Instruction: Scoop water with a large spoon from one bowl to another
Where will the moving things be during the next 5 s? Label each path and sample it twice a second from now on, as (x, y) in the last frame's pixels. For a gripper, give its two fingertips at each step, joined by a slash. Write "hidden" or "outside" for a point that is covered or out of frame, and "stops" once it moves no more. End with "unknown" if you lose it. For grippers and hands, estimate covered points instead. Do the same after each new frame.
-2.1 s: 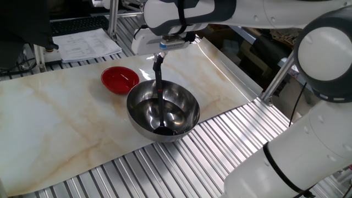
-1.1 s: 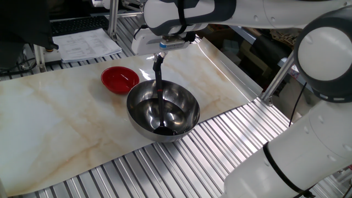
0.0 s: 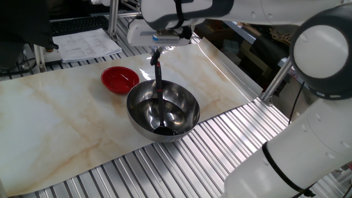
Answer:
gripper: (153, 65)/(153, 65) (154, 61)/(154, 61) (158, 58)/(158, 58) (158, 57)/(158, 57) (158, 56)/(158, 56) (158, 57)/(158, 57) (158, 57)/(158, 57) (158, 57)/(158, 57) (159, 63)/(159, 63) (158, 66)/(158, 66) (158, 69)/(158, 69)

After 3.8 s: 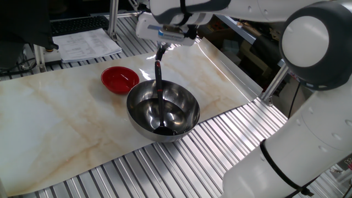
gripper: (158, 60)/(158, 60) (159, 63)/(159, 63) (158, 67)/(158, 67) (158, 71)/(158, 71) (158, 72)/(158, 72) (158, 72)/(158, 72) (158, 72)/(158, 72) (158, 72)/(158, 72) (168, 78)/(148, 75) (168, 83)/(149, 81) (168, 86)/(149, 84)

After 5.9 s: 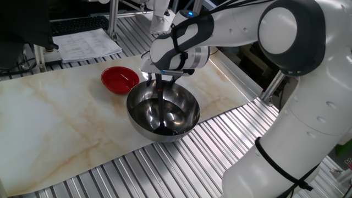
black ladle: (162, 102) (162, 102) (162, 102) (162, 102) (162, 103) (162, 103) (162, 103) (162, 102) (162, 99) (163, 96) (161, 92)
gripper: (168, 87)/(148, 86) (167, 89)/(148, 88) (167, 89)/(149, 88) (167, 89)/(149, 88) (167, 89)/(149, 88) (167, 89)/(149, 88) (167, 89)/(149, 88) (160, 88)/(156, 88) (162, 81)/(157, 81) (163, 76)/(158, 76) (163, 73)/(158, 73)

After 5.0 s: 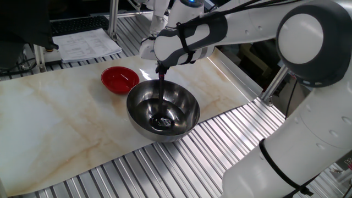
black ladle: (161, 92) (159, 85) (159, 80) (157, 72) (156, 67) (154, 60) (152, 55) (151, 51) stops
gripper: (162, 73)/(158, 72) (162, 65)/(157, 65) (162, 64)/(157, 64) (162, 54)/(157, 53) (161, 47)/(157, 46) (160, 41)/(156, 40) (159, 32)/(154, 31) stops

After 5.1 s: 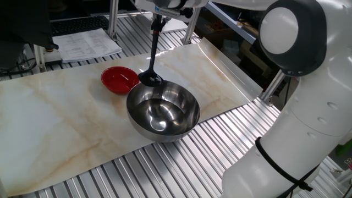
black ladle: (153, 49) (153, 49) (154, 50) (154, 50) (152, 46) (146, 41) (141, 36) (136, 34) (130, 35) (128, 36) (126, 38)
gripper: (158, 31)/(153, 30) (158, 30)/(154, 29) (158, 30)/(154, 29) (158, 30)/(154, 29) (158, 30)/(154, 29) (154, 24)/(149, 23) (149, 17)/(145, 16) (145, 15)/(140, 14) (138, 16)/(134, 15) (136, 18)/(131, 16) (134, 20)/(129, 19)

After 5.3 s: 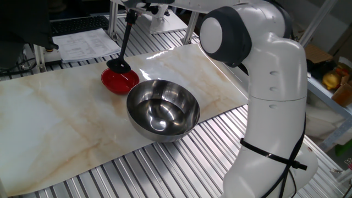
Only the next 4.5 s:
black ladle: (124, 40) (123, 41) (121, 42) (119, 42) (118, 43) stops
gripper: (132, 23)/(128, 21) (131, 24)/(127, 23) (129, 26)/(125, 25) (128, 27)/(124, 25) (127, 29)/(123, 27) (127, 30)/(123, 28) (127, 31)/(123, 29) stops

